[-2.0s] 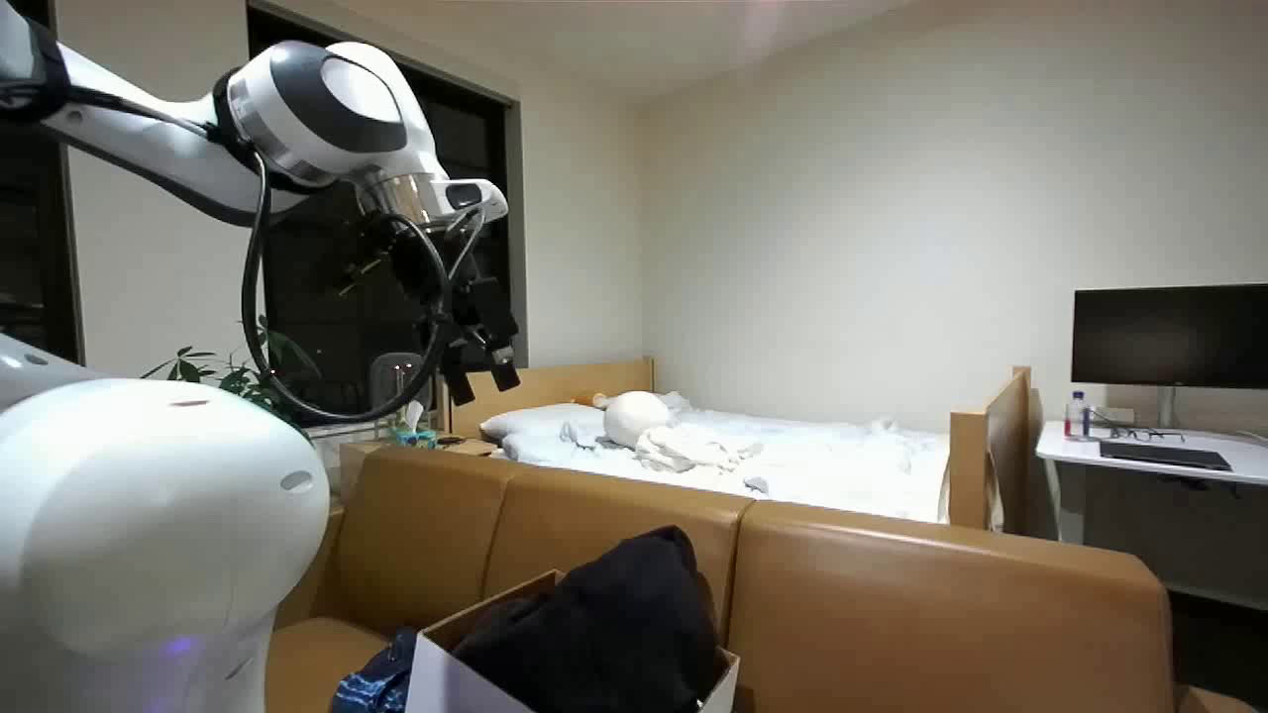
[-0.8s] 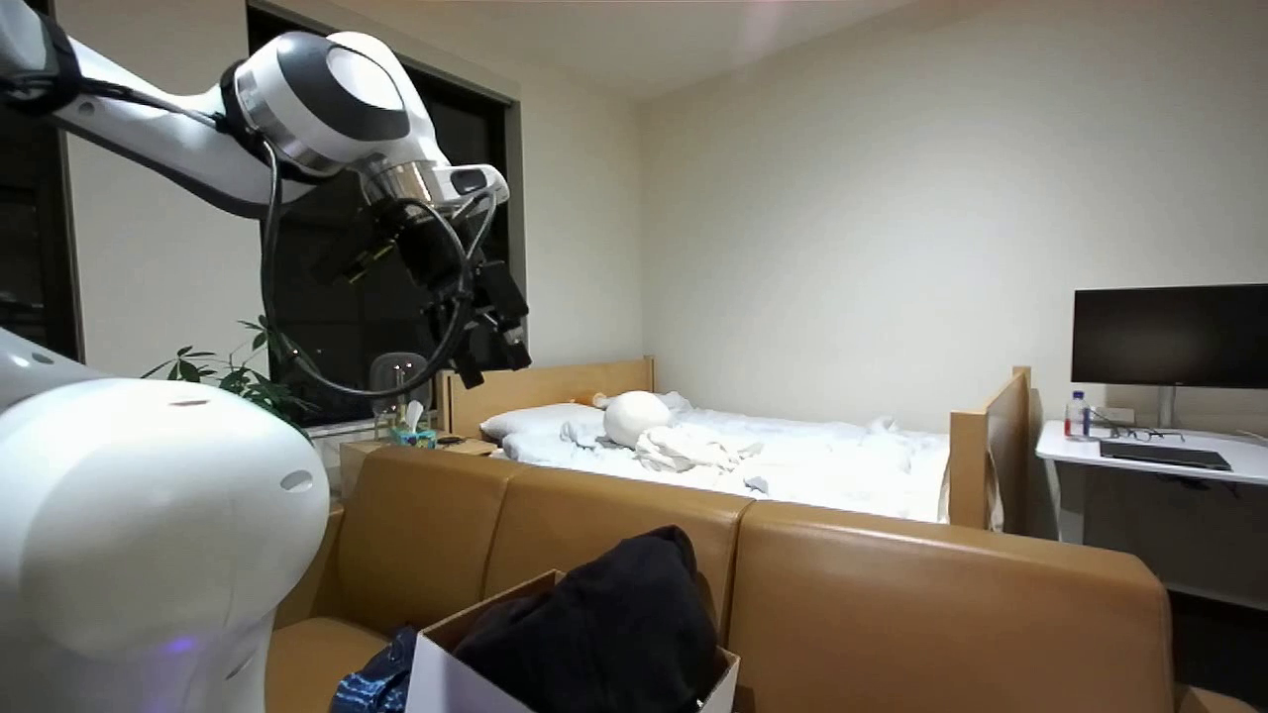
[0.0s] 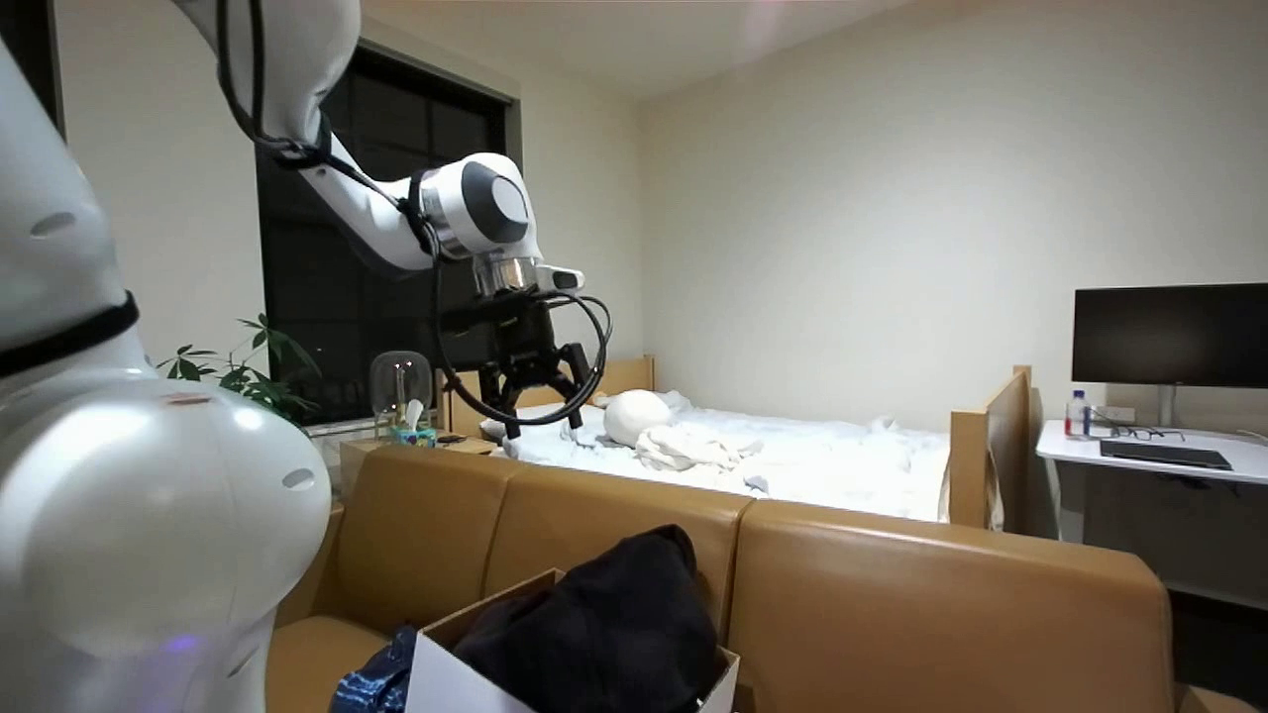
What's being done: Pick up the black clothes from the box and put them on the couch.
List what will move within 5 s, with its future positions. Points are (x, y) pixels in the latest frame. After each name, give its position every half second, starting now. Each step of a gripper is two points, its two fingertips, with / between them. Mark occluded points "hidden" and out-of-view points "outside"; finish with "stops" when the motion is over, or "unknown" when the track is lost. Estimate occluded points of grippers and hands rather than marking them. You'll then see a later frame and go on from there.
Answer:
black sweatshirt: (592, 632) (592, 632) (592, 632) (592, 632) (595, 644) (595, 643) (594, 632) (592, 619) (592, 582) (625, 551) (664, 531)
gripper: (575, 428)/(519, 438) (575, 430)/(520, 440) (605, 441)/(555, 439) (610, 536)/(567, 522) (642, 600)/(608, 578) (629, 600)/(612, 589) (607, 591)/(604, 589) (606, 526)/(603, 524) (619, 447)/(616, 446) (648, 399)/(644, 398) (694, 364)/(691, 363)

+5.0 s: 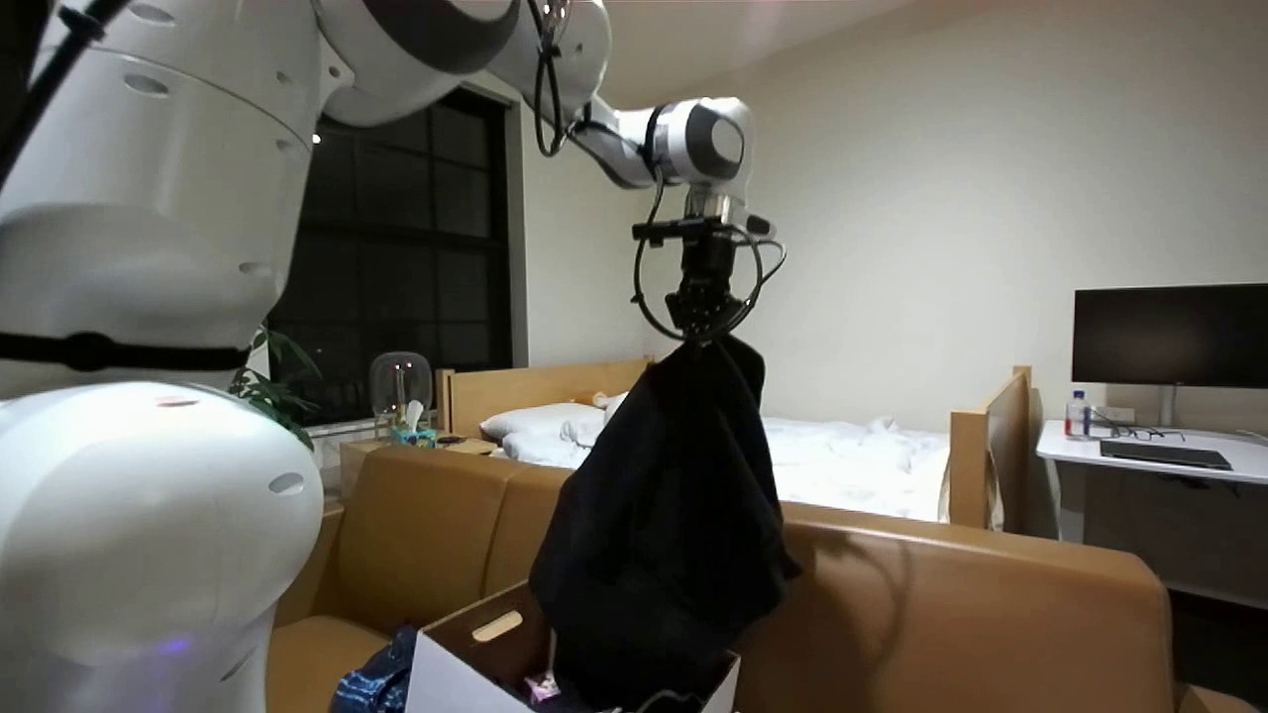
black sweatshirt: (664, 531) (803, 481) (968, 448) (1073, 419) (1086, 392) hidden hidden hidden hidden hidden hidden
gripper: (694, 364)/(691, 363) (788, 274)/(784, 273) (1001, 205)/(995, 205) (1075, 150)/(1072, 150) (1084, 141)/(1085, 139) (1011, 169)/(1017, 159) (1001, 176)/(1008, 165) (939, 208)/(941, 200) (839, 352)/(831, 348) (828, 380)/(816, 378) (788, 423)/(768, 423)

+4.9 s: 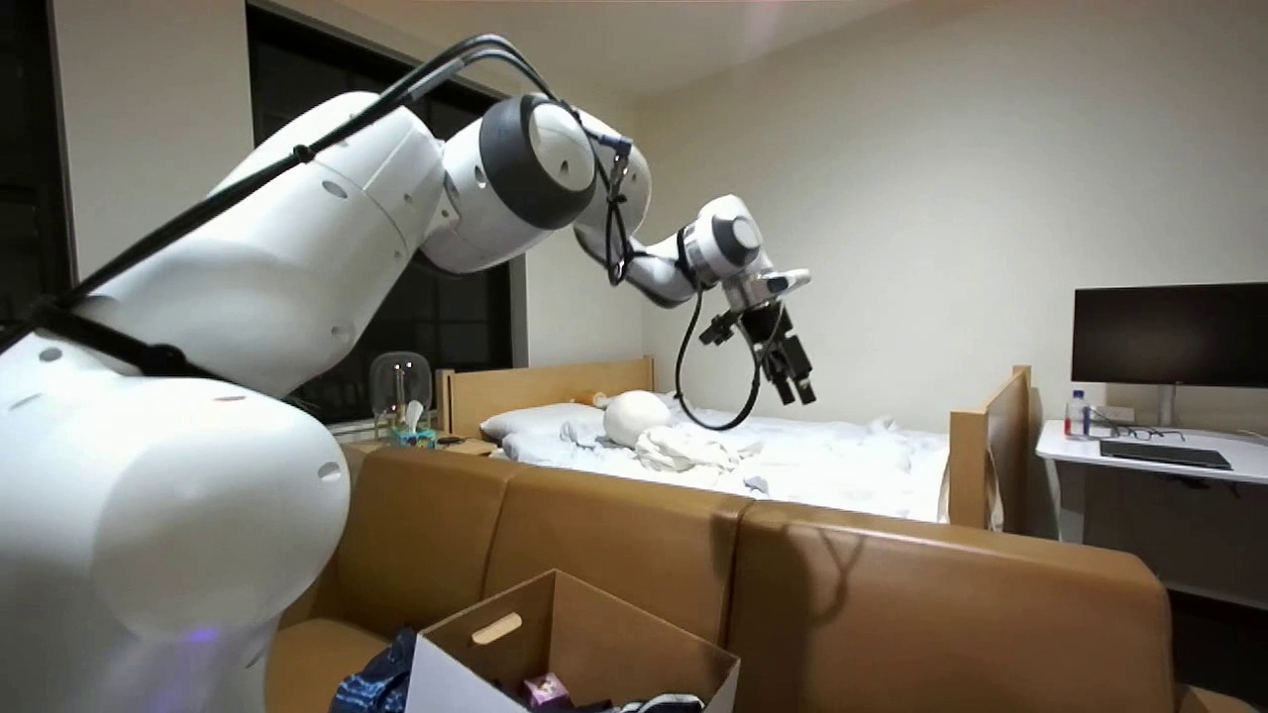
black pants with white stripes: (626, 705) (626, 705) (626, 705) (626, 705) (626, 705) (626, 705) (626, 705) (626, 705) (626, 705) (636, 703) (658, 677)
gripper: (811, 401)/(793, 401) (745, 474)/(717, 473) (742, 486)/(704, 488) (723, 518)/(684, 523) (711, 593)/(668, 610) (701, 623)/(654, 648) (681, 687)/(630, 708) outside outside outside (695, 623)/(693, 623)

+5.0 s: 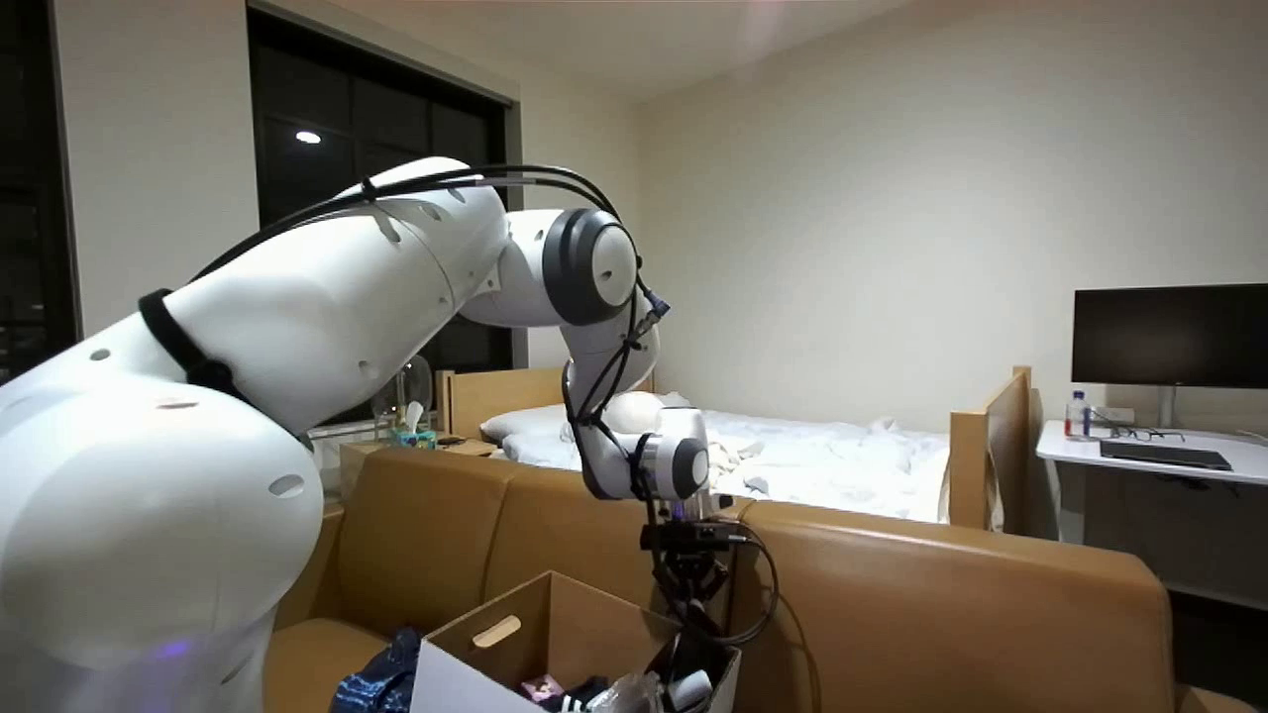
black pants with white stripes: (658, 677) (656, 650) (654, 622) (660, 591) (699, 545) (800, 501) (874, 453) (938, 421) (1092, 486) (1105, 494) (1119, 501)
gripper: (695, 623)/(693, 623) (699, 530)/(697, 530) (698, 536)/(696, 536) (730, 445)/(728, 445) (798, 332)/(796, 332) (931, 197)/(928, 197) (954, 179)/(951, 179) outside outside outside outside

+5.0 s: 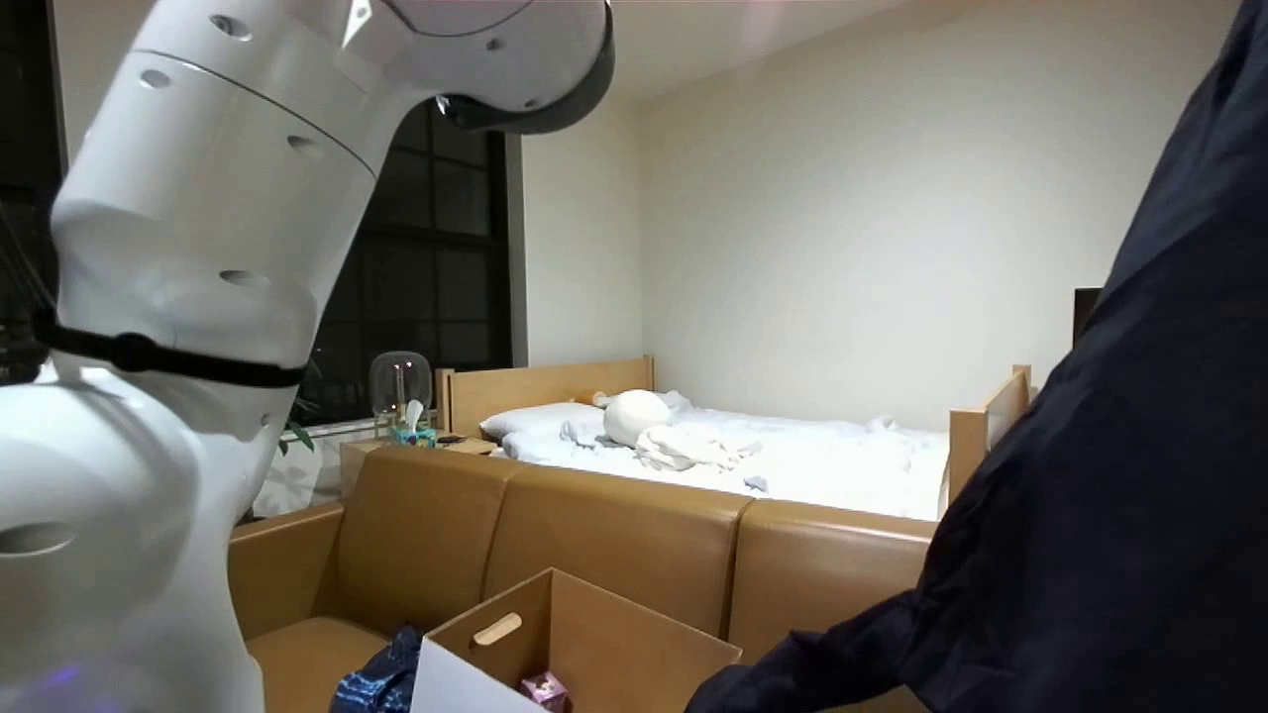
black pants with white stripes: (1119, 501) (1097, 483) (1075, 465) (1054, 451) (1050, 497) (1015, 526) (973, 572) (931, 631) (913, 657) (894, 683) (886, 695)
gripper: outside outside (1133, 6)/(1133, 4) (1132, 155)/(1131, 154) (1163, 268)/(1162, 268) (1083, 365)/(1082, 365) (1082, 368)/(1081, 368) (972, 549)/(971, 548) outside outside outside

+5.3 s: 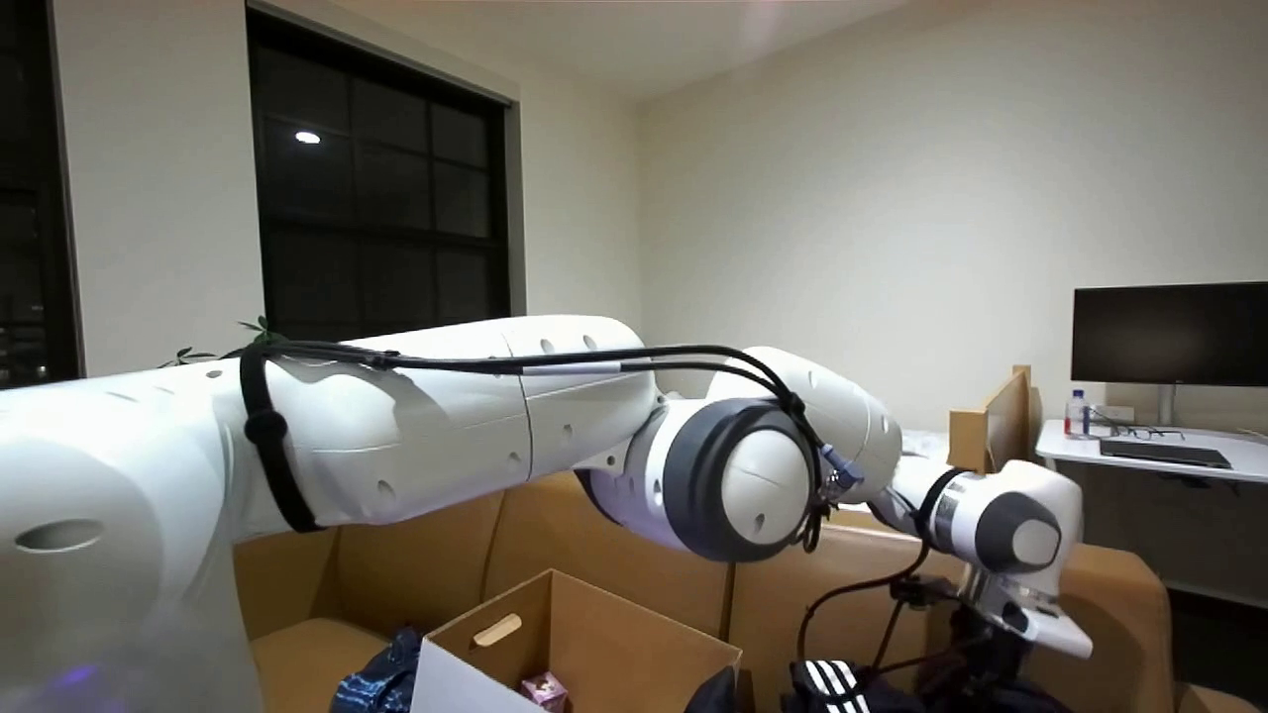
gripper: outside (1047, 613)/(1043, 590) (992, 596)/(965, 576) (948, 671)/(909, 652) (939, 705)/(890, 685) outside outside outside (1017, 628)/(938, 657) (951, 656)/(882, 685) (871, 635)/(826, 681)

